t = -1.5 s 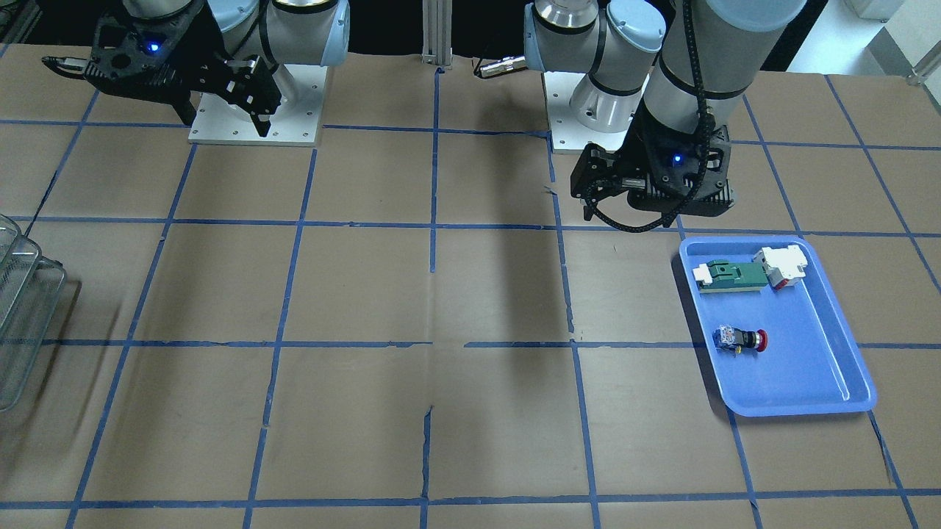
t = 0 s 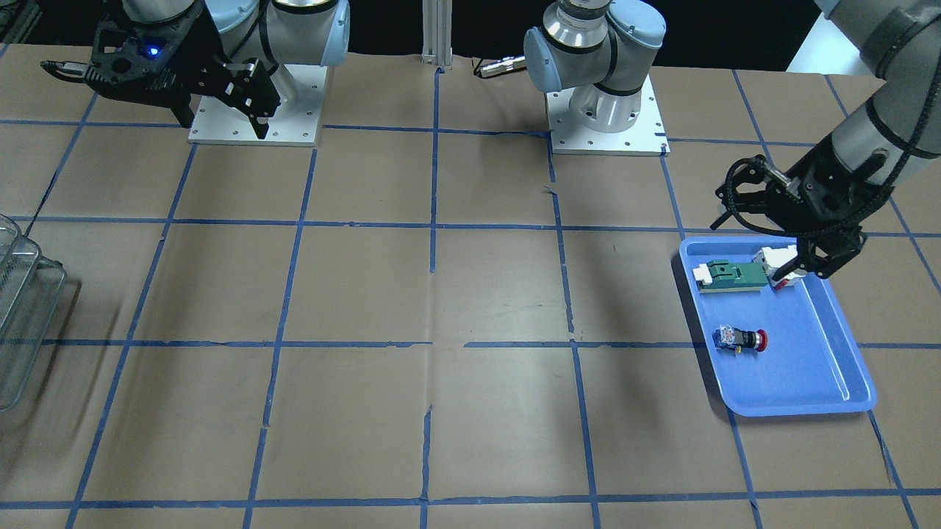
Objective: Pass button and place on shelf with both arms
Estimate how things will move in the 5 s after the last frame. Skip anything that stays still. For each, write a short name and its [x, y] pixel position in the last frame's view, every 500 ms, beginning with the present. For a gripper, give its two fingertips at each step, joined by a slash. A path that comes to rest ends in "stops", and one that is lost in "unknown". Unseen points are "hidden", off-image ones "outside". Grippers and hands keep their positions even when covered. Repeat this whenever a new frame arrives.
red push button: [741, 339] [741, 339] [741, 339] [741, 339] [741, 339] [740, 339] [704, 329] [667, 318] [593, 293] [486, 256] [404, 224]
robot's left gripper: [774, 278]/[721, 230] [806, 314]/[776, 256] [792, 347]/[782, 295] [765, 356]/[762, 309] [752, 355]/[749, 316] [750, 346]/[749, 326] [749, 343]/[747, 322] [707, 333]/[705, 310] [608, 311]/[608, 286] [487, 270]/[490, 242] [390, 221]/[394, 194]
robot's right gripper: [262, 134]/[194, 124] [262, 134]/[193, 124] [262, 134]/[193, 124] [262, 134]/[194, 124] [261, 135]/[193, 124] [261, 135]/[190, 131] [255, 125]/[184, 150] [243, 140]/[168, 145] [229, 160]/[176, 130] [209, 168]/[188, 121] [192, 166]/[191, 114]

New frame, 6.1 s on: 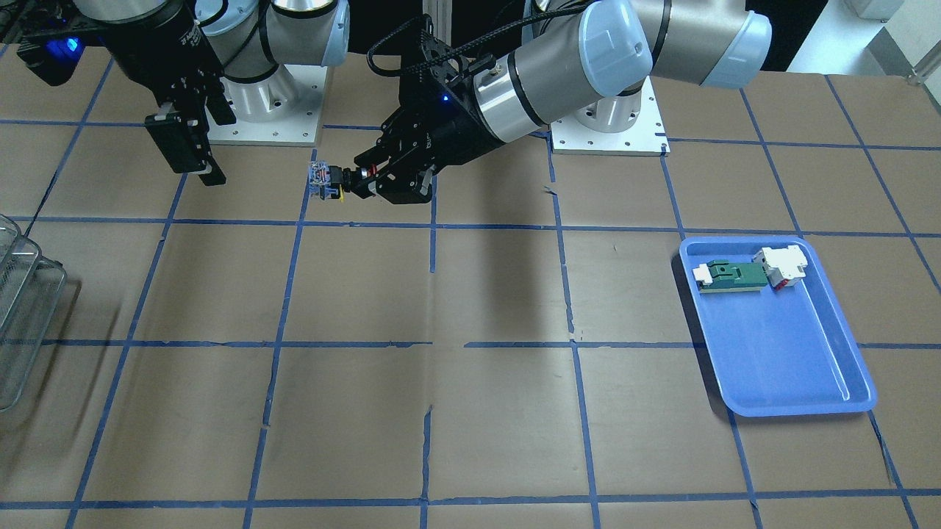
red push button: [340, 181] [340, 181] [339, 181] [339, 180] [338, 179] [338, 179] [337, 178] [337, 177] [333, 178] [320, 182] [307, 187]
robot's left gripper: [353, 193]/[355, 169] [351, 192]/[353, 168] [352, 193]/[354, 168] [351, 192]/[353, 167] [351, 191]/[353, 166] [351, 191]/[352, 166] [349, 189]/[351, 164] [349, 189]/[351, 164] [350, 190]/[351, 165] [352, 196]/[352, 160] [375, 216]/[367, 154]
robot's right gripper: [214, 181]/[226, 126] [239, 173]/[245, 119] [258, 171]/[262, 117] [272, 179]/[277, 126] [295, 191]/[295, 137] [306, 197]/[305, 143] [320, 204]/[316, 151] [320, 199]/[317, 159] [323, 192]/[321, 168] [322, 192]/[320, 169] [310, 198]/[308, 175]

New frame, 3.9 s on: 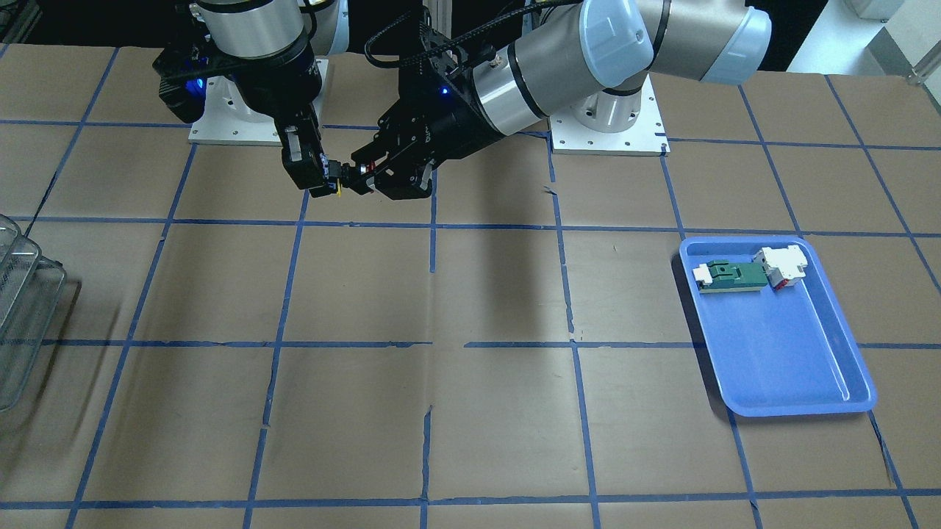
red push button: [337, 176] [324, 181] [311, 186] [298, 191] [172, 189] [42, 187] hidden hidden hidden hidden hidden
robot's left gripper: [350, 189]/[351, 164] [351, 192]/[351, 164] [366, 210]/[361, 149] [425, 232]/[407, 171] [558, 252]/[512, 199] [660, 255]/[597, 218] [692, 244]/[623, 221] [673, 238]/[606, 228] [673, 225]/[607, 220] [679, 212]/[613, 214] [679, 208]/[613, 211]
robot's right gripper: [323, 192]/[320, 169] [323, 192]/[321, 168] [316, 196]/[314, 172] [266, 212]/[264, 188] [138, 229]/[139, 204] [6, 217]/[7, 193] outside outside outside outside [71, 233]/[19, 193]

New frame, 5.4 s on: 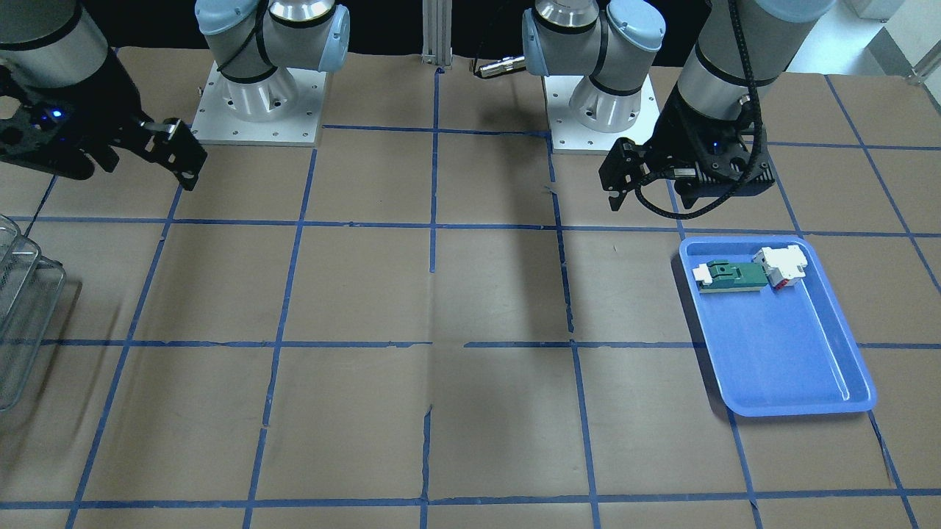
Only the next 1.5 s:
robot's right gripper: [185, 187]/[113, 167] [237, 144]/[162, 138] [275, 134]/[203, 130] [279, 137]/[209, 134]

